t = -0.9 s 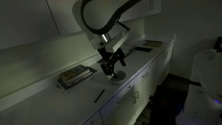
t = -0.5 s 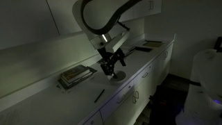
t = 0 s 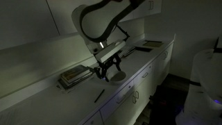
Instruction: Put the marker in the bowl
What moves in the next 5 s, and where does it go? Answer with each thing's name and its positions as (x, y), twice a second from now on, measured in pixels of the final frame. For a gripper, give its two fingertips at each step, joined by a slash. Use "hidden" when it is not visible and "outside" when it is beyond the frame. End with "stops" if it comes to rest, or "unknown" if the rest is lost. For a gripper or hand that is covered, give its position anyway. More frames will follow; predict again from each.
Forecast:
black marker: (100, 96) (100, 96) (100, 96) (100, 96) (100, 96) (100, 96) (100, 96) (99, 96) (101, 87) (107, 77) (113, 74)
gripper: (118, 71)/(108, 81) (109, 83)/(97, 87) (104, 87)/(93, 88) (104, 90)/(96, 87) (106, 93)/(99, 90) (105, 93)/(101, 92) (104, 93)/(103, 92) (103, 92)/(102, 92) (102, 84)/(101, 84) (110, 73)/(109, 73) (116, 69)/(115, 69)

